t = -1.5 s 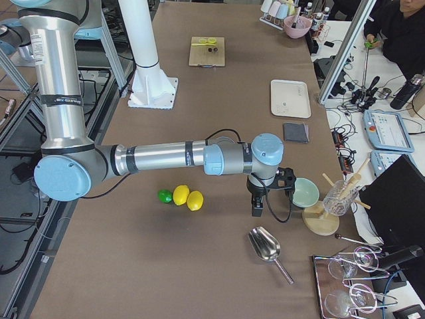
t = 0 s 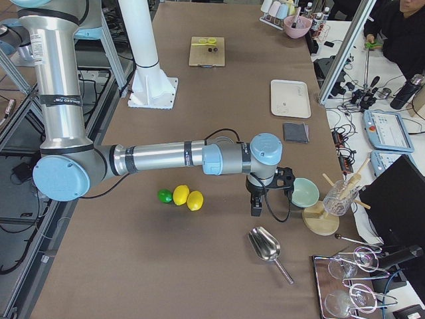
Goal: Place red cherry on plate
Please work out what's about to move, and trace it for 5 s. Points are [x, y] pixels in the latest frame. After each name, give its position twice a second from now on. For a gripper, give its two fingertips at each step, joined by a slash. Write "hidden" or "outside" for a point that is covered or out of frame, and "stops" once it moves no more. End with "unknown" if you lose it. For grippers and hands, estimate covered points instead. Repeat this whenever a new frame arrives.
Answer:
robot's right gripper: [254, 189]/[254, 212] [254, 189]/[254, 211] [254, 188]/[254, 211] [256, 184]/[257, 206] [256, 175]/[259, 195] [249, 156]/[252, 173] [237, 149]/[239, 166] [225, 154]/[226, 171] [222, 160]/[223, 177] [222, 161]/[222, 176] [221, 164]/[222, 175]

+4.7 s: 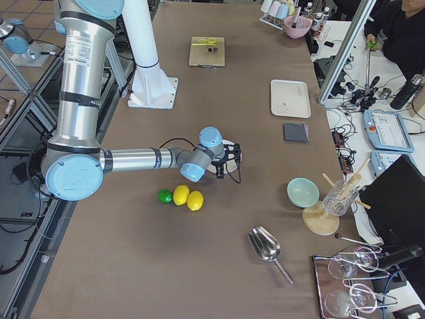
round white plate: [223, 156] [223, 155] [224, 149] [228, 135] [233, 112] [236, 96] [234, 94] [232, 92] stops
robot's left gripper: outside/[253, 1] outside/[253, 1] outside/[253, 1] outside/[253, 1] outside/[254, 0] outside/[254, 1] outside/[254, 1] outside/[253, 1] outside/[254, 0] [253, 4]/[252, 8] [240, 18]/[240, 22]
robot's right gripper: [222, 162]/[222, 175] [221, 164]/[222, 175] [222, 170]/[222, 171] [224, 158]/[224, 159] [237, 125]/[237, 125] [235, 99]/[235, 100] [229, 97]/[229, 98] [230, 98]/[230, 99] [233, 93]/[232, 101] [240, 88]/[240, 102] [249, 100]/[249, 115]

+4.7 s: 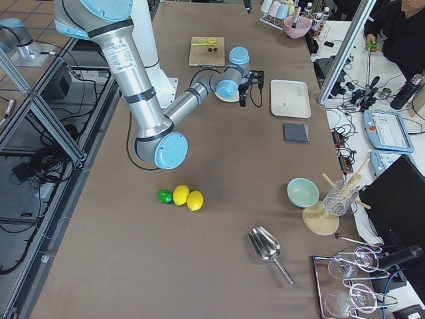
pair of dark red cherries: [212, 50] [212, 50] [212, 50] [212, 50] [212, 50] [212, 50] [213, 49] [216, 48] [225, 44] [230, 56] [234, 64]
robot's left gripper: [248, 10]/[247, 14] [236, 21]/[236, 27] [224, 37]/[224, 43] [218, 43]/[218, 50] [215, 43]/[215, 50] [214, 45]/[213, 51] [214, 48]/[213, 51] [215, 47]/[215, 48] [223, 41]/[223, 42] [235, 54]/[235, 54] [231, 77]/[231, 77]
robot's right gripper: [244, 91]/[244, 106] [250, 103]/[250, 119] [251, 106]/[252, 122] [252, 107]/[252, 123] [253, 108]/[254, 123] [253, 108]/[254, 123] [253, 107]/[254, 123] [253, 107]/[254, 122] [253, 107]/[254, 122] [253, 108]/[253, 123] [252, 111]/[253, 127]

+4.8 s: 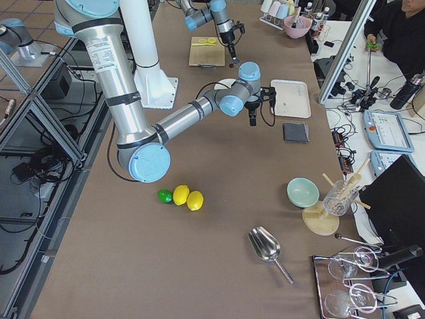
pair of dark red cherries: [234, 64] hidden hidden hidden hidden [229, 90] stops
robot's left gripper: [233, 68]/[233, 68] [230, 86]/[230, 86] [229, 89]/[229, 90] [232, 77]/[233, 83] [258, 50]/[259, 59] [270, 26]/[270, 35] [266, 9]/[268, 17] outside outside outside outside
robot's right gripper: [253, 110]/[253, 125] [252, 112]/[253, 127] [253, 112]/[253, 127] [253, 111]/[254, 126] [255, 116]/[255, 131] [260, 138]/[263, 154] [264, 166]/[269, 185] [265, 198]/[272, 220] [264, 204]/[270, 227] [267, 193]/[272, 216] [260, 191]/[263, 214]

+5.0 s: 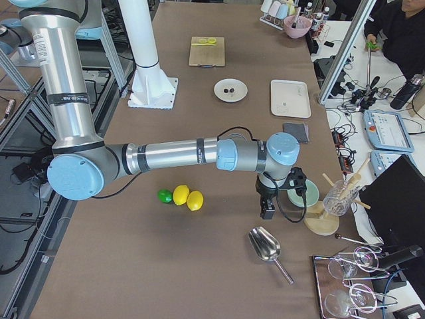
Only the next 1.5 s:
robot's right gripper: [261, 191]/[264, 214] [255, 196]/[258, 219] stops

